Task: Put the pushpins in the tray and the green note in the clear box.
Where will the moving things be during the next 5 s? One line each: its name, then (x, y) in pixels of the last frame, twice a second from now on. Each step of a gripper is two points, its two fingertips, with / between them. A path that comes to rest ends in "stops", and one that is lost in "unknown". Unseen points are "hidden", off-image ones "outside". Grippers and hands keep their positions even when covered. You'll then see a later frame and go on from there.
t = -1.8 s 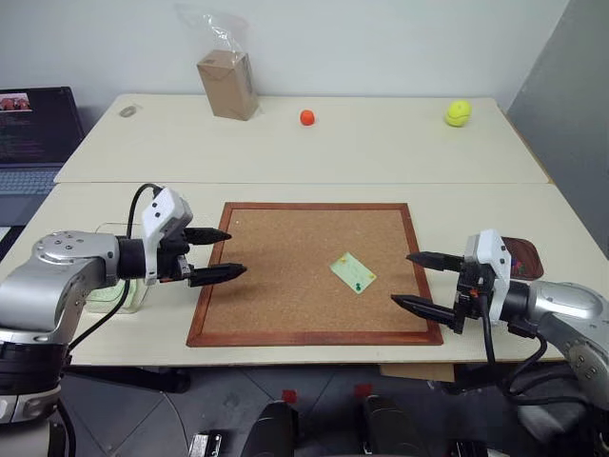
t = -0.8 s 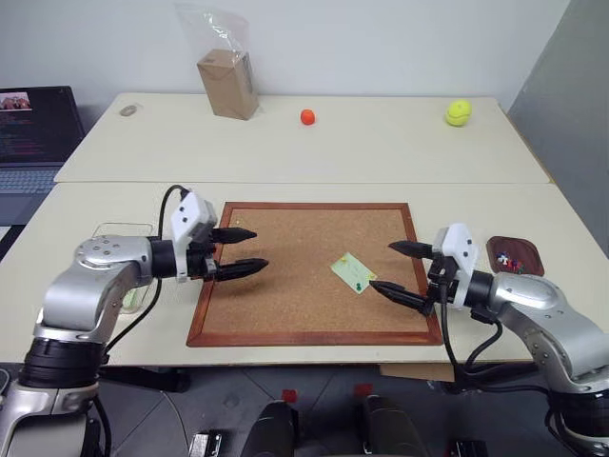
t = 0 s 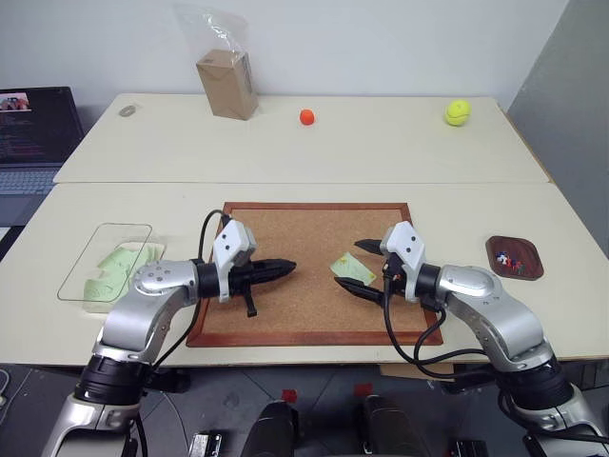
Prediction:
yellow pushpin: (344, 260) (344, 260) hidden hidden hidden hidden hidden hidden hidden (505, 253) (505, 253)
left gripper: (296, 264)/(296, 266) (302, 280)/(301, 283) (303, 281)/(302, 284) (304, 283)/(303, 286) stops
right gripper: (354, 244)/(334, 278) (348, 240)/(329, 272) (345, 244)/(333, 265) (342, 247)/(337, 259) (341, 247)/(341, 250) (405, 239)/(406, 243) (478, 244)/(478, 247) (500, 247)/(498, 253) (495, 237)/(490, 248) (436, 245)/(425, 264) (384, 260)/(371, 282)

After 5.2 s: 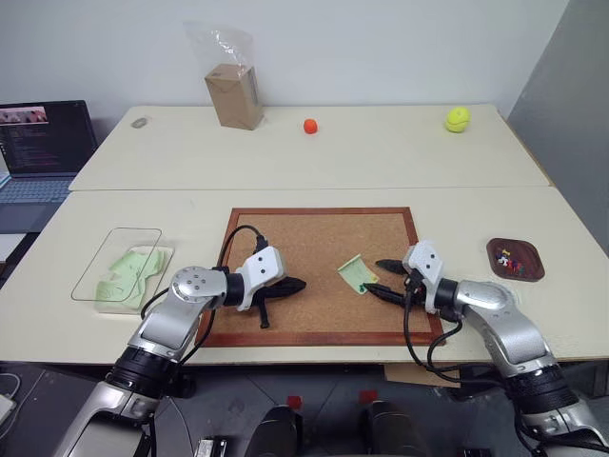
yellow pushpin: (375, 278) hidden hidden hidden hidden hidden hidden hidden (508, 248) stops
right gripper: (375, 263)/(363, 285) (370, 268)/(364, 279) (367, 270)/(366, 274) (429, 262)/(428, 266) (490, 254)/(489, 258) (505, 248)/(500, 253) (487, 240)/(472, 249) (427, 249)/(413, 267) (361, 275)/(352, 299) (354, 278)/(349, 293) (351, 283)/(351, 287)

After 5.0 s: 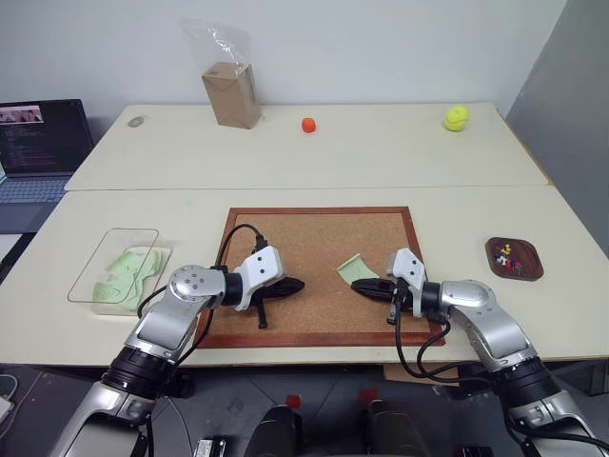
green paper note: (358, 273) (357, 264) (358, 254) (350, 238) (336, 237) (335, 237) (336, 242) (349, 236) (379, 244) (386, 245) (381, 238)
left gripper: (304, 283)/(304, 286) (305, 283)/(304, 286) (297, 252)/(303, 265) (323, 224)/(327, 249) (346, 224)/(349, 248) (345, 233)/(344, 239) (343, 237)/(342, 240) (353, 231)/(352, 237) (379, 244)/(382, 250) (386, 246)/(389, 251) (380, 240)/(384, 244)
right gripper: (351, 283)/(351, 287) (355, 259)/(355, 263) (362, 246)/(362, 249) (357, 228)/(356, 231) (343, 227)/(342, 230) (341, 225)/(340, 228) (341, 221)/(340, 225) (376, 217)/(376, 221) (485, 237)/(484, 241) (519, 245)/(516, 253) (510, 237)/(507, 252)

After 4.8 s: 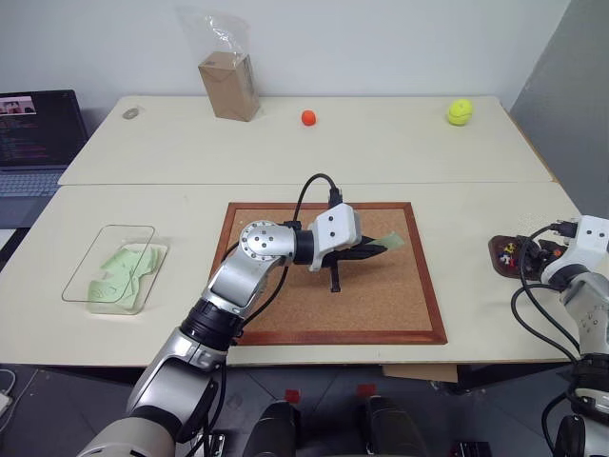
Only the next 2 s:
green paper note: (384, 243) (377, 231) (277, 192) hidden (95, 227)
left gripper: (384, 245)/(388, 248) (374, 234)/(378, 238) (278, 196)/(281, 200) (140, 206)/(144, 208) (97, 233)/(103, 234)
right gripper: (519, 240)/(514, 254) (498, 234)/(496, 248) (424, 217)/(411, 241) (358, 213)/(342, 247) (341, 219)/(329, 256)

